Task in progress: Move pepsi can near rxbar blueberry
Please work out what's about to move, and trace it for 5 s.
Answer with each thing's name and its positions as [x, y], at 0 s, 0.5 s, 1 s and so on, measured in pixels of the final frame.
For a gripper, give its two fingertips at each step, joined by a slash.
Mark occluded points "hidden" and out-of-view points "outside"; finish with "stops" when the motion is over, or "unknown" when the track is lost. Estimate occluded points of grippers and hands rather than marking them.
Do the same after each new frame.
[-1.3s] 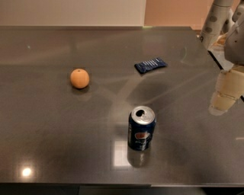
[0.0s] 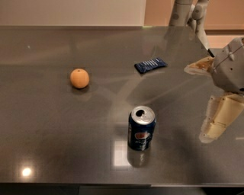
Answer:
blue pepsi can: [142, 128] [142, 128] [142, 128] [142, 128] [138, 122] [135, 123] [136, 116] [142, 91] [149, 74] [158, 62] [163, 60]
robot gripper with beige fingers: [204, 140]/[186, 70] [188, 143]/[170, 75] [172, 147]/[155, 80] [156, 144]/[143, 88] [144, 129]/[140, 104] [142, 129]/[138, 104] [144, 122]/[140, 97] [147, 96]/[146, 74] [153, 78]/[153, 60] [161, 65]/[162, 51] [165, 62]/[166, 49]

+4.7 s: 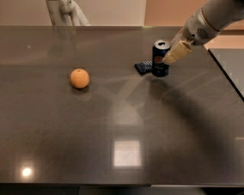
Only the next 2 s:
blue pepsi can: [161, 58] [164, 60] [166, 62] stops
robot gripper with beige fingers: [163, 61]/[165, 48] [166, 62]/[167, 50] [168, 63]/[170, 52] stops

